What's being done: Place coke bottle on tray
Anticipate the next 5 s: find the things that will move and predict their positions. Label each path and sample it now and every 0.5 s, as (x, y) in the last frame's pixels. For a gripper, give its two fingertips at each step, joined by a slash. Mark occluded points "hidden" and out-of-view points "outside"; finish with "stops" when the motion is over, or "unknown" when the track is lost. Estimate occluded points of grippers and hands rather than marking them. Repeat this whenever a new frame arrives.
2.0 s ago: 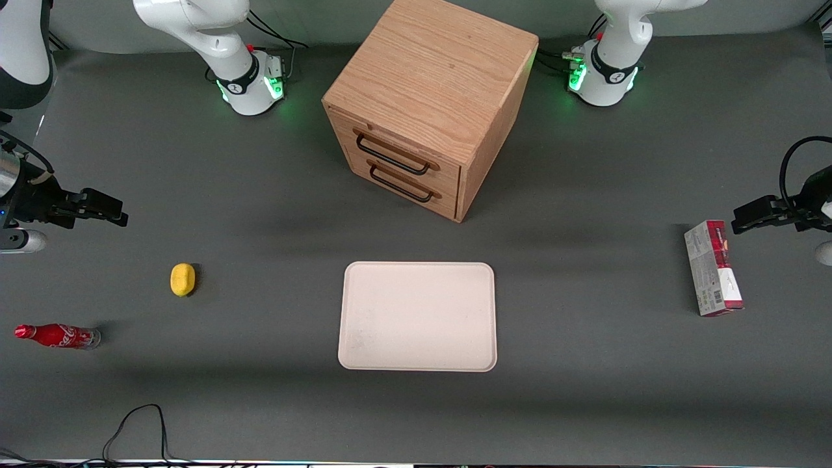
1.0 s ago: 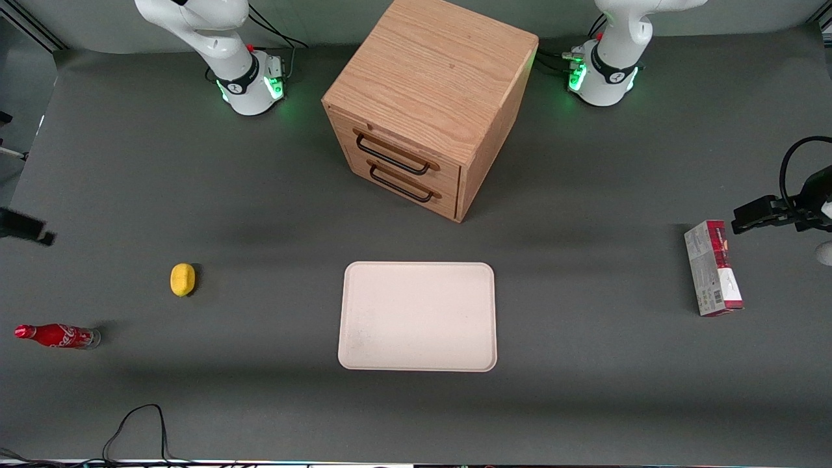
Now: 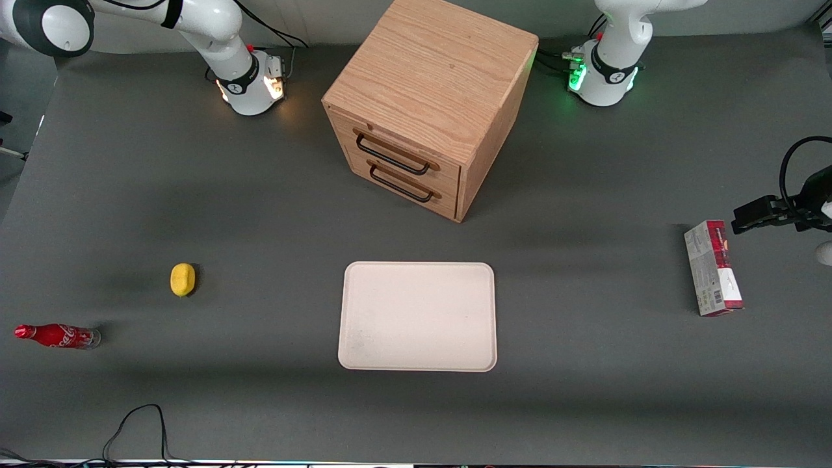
red coke bottle: (60, 337) (60, 337) (60, 337) (60, 337) (60, 337) (60, 337) (60, 337) (60, 337) (36, 321) hidden hidden
gripper: outside outside outside/(28, 334) (7, 335)/(42, 335) (19, 334)/(53, 334) (19, 332)/(54, 332) (29, 332)/(51, 332) (34, 332)/(48, 331) (18, 320)/(33, 319) outside outside

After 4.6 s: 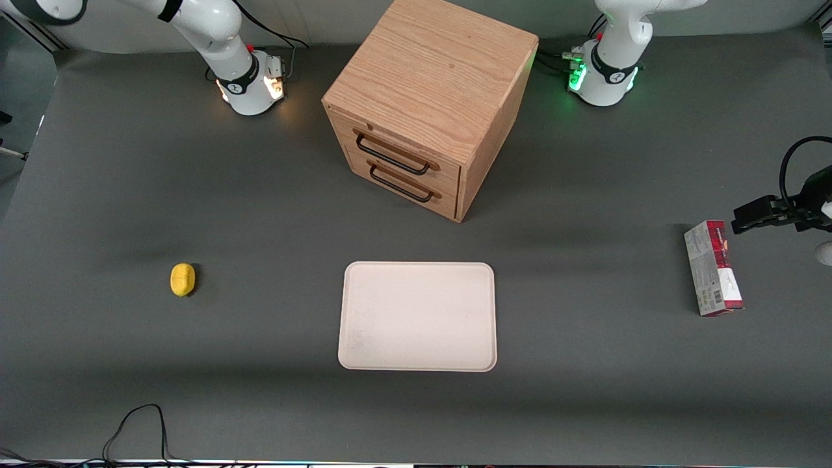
red coke bottle: hidden (21, 248) (123, 251) (307, 257) (346, 278) (356, 308) (356, 321) stops
gripper: outside outside (106, 239)/(129, 235) (290, 241)/(311, 238) (328, 260)/(348, 258) (348, 305)/(364, 303) (348, 312)/(363, 311) (346, 318)/(362, 317) (335, 320)/(373, 317) (302, 275)/(349, 272) (216, 224)/(271, 218)

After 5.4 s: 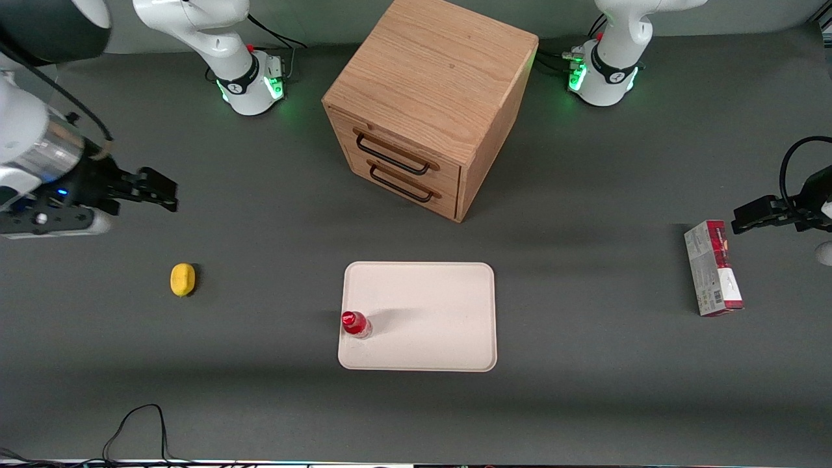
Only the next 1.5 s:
gripper: (119, 210)/(172, 207) (69, 205)/(119, 205) stops

